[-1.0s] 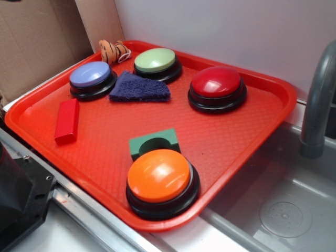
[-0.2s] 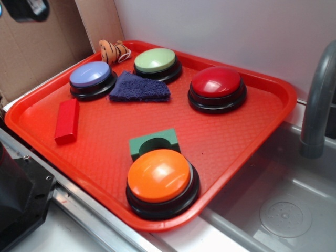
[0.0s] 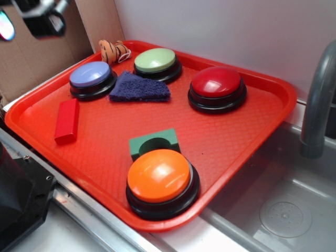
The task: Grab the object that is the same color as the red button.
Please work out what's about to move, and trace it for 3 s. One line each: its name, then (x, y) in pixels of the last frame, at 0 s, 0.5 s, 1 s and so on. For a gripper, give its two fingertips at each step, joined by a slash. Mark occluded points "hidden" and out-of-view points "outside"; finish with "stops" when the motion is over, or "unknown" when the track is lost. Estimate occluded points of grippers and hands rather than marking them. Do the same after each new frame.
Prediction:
red rectangular block: (67, 121) (67, 121) (67, 121) (67, 121) (67, 121) (58, 92) (55, 51)
robot's right gripper: (12, 40)/(53, 36) (30, 83)/(70, 74) (48, 108)/(85, 101) (57, 121)/(91, 112) (62, 117)/(86, 109) (63, 86)/(88, 82) (72, 18)/(96, 15)

